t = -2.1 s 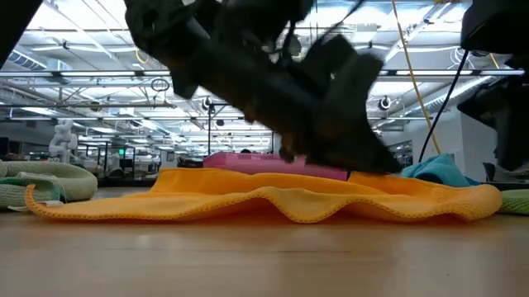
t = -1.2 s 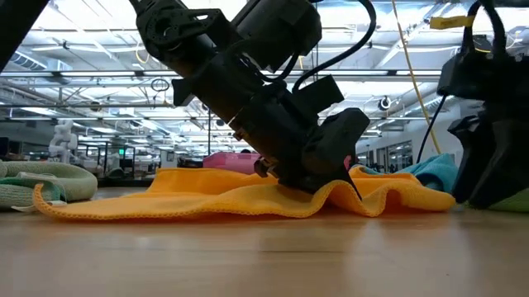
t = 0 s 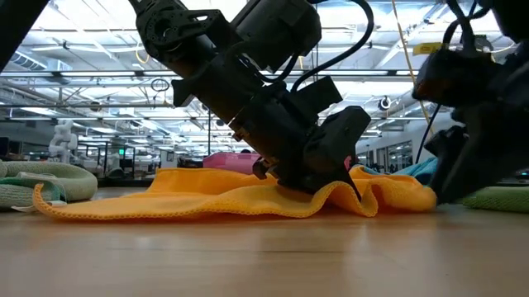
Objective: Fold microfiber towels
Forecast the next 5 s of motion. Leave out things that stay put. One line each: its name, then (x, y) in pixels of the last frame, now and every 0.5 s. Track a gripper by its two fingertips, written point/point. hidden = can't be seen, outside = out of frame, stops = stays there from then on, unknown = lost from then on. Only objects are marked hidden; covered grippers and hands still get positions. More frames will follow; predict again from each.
orange microfiber towel: (243, 194) (241, 194) (238, 193) (237, 193) (242, 193) (243, 193) (242, 193) (250, 194) (261, 196) (271, 198) (242, 196)
light green textured towel: (497, 199) (496, 199) (496, 199) (496, 199) (496, 199) (496, 199) (498, 199) (502, 199) (506, 199) (510, 199) (512, 198)
robot's left gripper: (337, 212)/(348, 214) (335, 210)/(346, 212) (326, 205)/(338, 207) (329, 205)/(341, 208) (334, 202)/(346, 204) (335, 202)/(346, 203) (335, 202)/(347, 203) (339, 198)/(351, 199) (354, 176)/(367, 175) (306, 199)/(316, 203) (296, 176)/(307, 178)
robot's right gripper: (448, 196)/(433, 201) (429, 143)/(411, 161) (490, 193)/(468, 204) (423, 185)/(407, 186) (426, 192)/(418, 193) outside (444, 205)/(428, 205) (442, 208)/(426, 207) (520, 184)/(520, 185) outside (489, 183)/(476, 192)

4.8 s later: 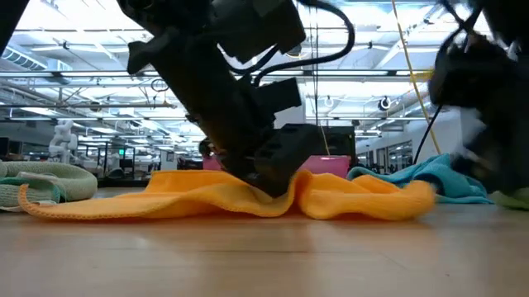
orange microfiber towel: (236, 196) (251, 196) (245, 196) (258, 197) stops
robot's left gripper: (277, 200)/(287, 205) (345, 110)/(359, 105) (354, 199)/(367, 201) (355, 199)/(369, 201) (373, 131)/(387, 128) (223, 160)/(232, 164) (192, 118)/(199, 118) (151, 124)/(157, 127) (159, 158)/(168, 163) (165, 166)/(169, 169) (164, 173)/(161, 177)
robot's right gripper: outside/(520, 192) (519, 195)/(486, 204) (474, 228)/(453, 229) outside (443, 118)/(442, 119) (424, 207)/(424, 207) (382, 153)/(382, 154) (347, 137)/(347, 137) (369, 166)/(371, 170) (358, 158)/(363, 165) (360, 160)/(364, 166)

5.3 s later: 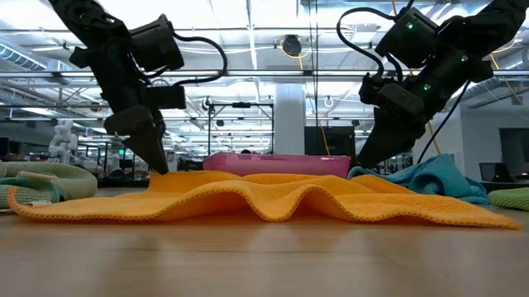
orange microfiber towel: (260, 197) (260, 197) (260, 197) (259, 196) (258, 193) (256, 188) (256, 181) (255, 174) (257, 177) (260, 181) (260, 181)
robot's left gripper: (166, 173)/(165, 174) (167, 171)/(166, 174) (165, 179)/(164, 181) (171, 167)/(171, 167) (169, 159)/(168, 159) (173, 154)/(172, 154) (170, 154)/(170, 154) (161, 95)/(160, 95) (118, 136)/(118, 136) (101, 120)/(101, 120) (84, 121)/(83, 121)
robot's right gripper: (360, 160)/(364, 166) (360, 160)/(364, 166) (360, 160)/(363, 165) (357, 157)/(362, 164) (371, 165)/(381, 178) (360, 174)/(367, 183) (352, 169)/(352, 170) (373, 142)/(373, 142) (392, 132)/(391, 132) (403, 121)/(403, 121) (439, 139)/(439, 139)

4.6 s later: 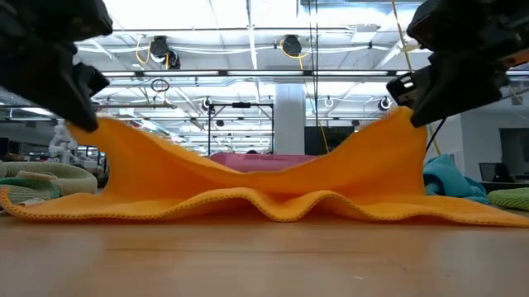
orange microfiber towel: (261, 181) (260, 181) (261, 186) (263, 192) (264, 197) (264, 199) (264, 201) (268, 203) (265, 206) stops
robot's left gripper: (98, 130)/(97, 130) (77, 121)/(77, 121) (50, 168)/(49, 168) (48, 181)/(45, 181) (47, 171)/(40, 170) (58, 146)/(51, 143) (175, 119)/(175, 118) (179, 209)/(179, 210) (162, 173)/(161, 173) (124, 179)/(115, 176) (131, 193)/(121, 190)
robot's right gripper: (412, 121)/(412, 121) (454, 138)/(454, 138) (475, 149)/(475, 149) (487, 162)/(484, 164) outside/(510, 169) outside/(509, 151) (406, 96)/(395, 106) (476, 216)/(474, 216) (509, 187)/(509, 187) (425, 159)/(425, 159) (386, 118)/(386, 118)

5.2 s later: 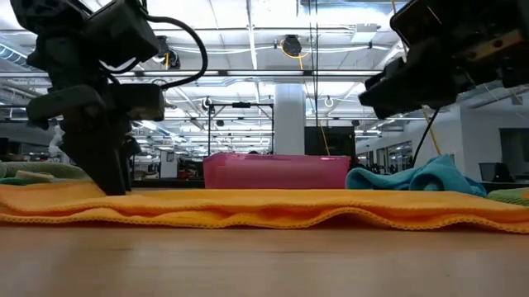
orange microfiber towel: (264, 207) (261, 202) (258, 192) (255, 182) (269, 186) (284, 183) (286, 178) (286, 178) (280, 176) (273, 173) (271, 172)
robot's left gripper: (125, 204)/(119, 203) (147, 164)/(146, 164) (159, 109)/(158, 109) (165, 105)/(164, 104) (131, 110)/(129, 106) (127, 149)/(134, 136) (136, 190)/(141, 183) (142, 199)/(140, 193) (136, 198)/(135, 196) (128, 177)/(128, 176) (136, 188)/(133, 182)
robot's right gripper: (361, 99)/(361, 99) (266, 106)/(267, 110) (169, 104)/(175, 121) (175, 123)/(175, 125) (186, 138)/(186, 139) (201, 129)/(201, 129) (206, 121)/(206, 121) (206, 121)/(206, 121) (203, 115)/(203, 115) (205, 118)/(205, 118) (199, 107)/(199, 107)

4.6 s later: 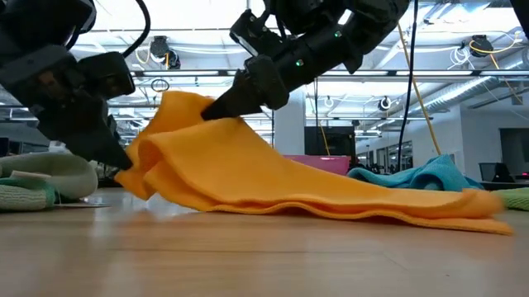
orange microfiber towel: (272, 172) (271, 171) (269, 170) (268, 169) (268, 164) (268, 167) (268, 166) (267, 166) (264, 170) (258, 172) (255, 176)
robot's left gripper: (130, 170)/(129, 169) (144, 186)/(139, 178) (156, 179)/(155, 178) (141, 193)/(140, 191) (140, 195)/(139, 194) (166, 166)/(166, 165) (170, 174)/(168, 175) (171, 191)/(170, 192) (161, 188)/(160, 188) (120, 138)/(120, 138) (115, 192)/(115, 192)
robot's right gripper: (204, 117)/(204, 117) (200, 108)/(200, 108) (200, 108)/(200, 108) (200, 109)/(200, 109) (204, 104)/(204, 104) (206, 106)/(206, 106) (206, 105)/(206, 105) (205, 104)/(205, 104) (212, 116)/(212, 116) (213, 121)/(213, 121) (223, 131)/(222, 134)

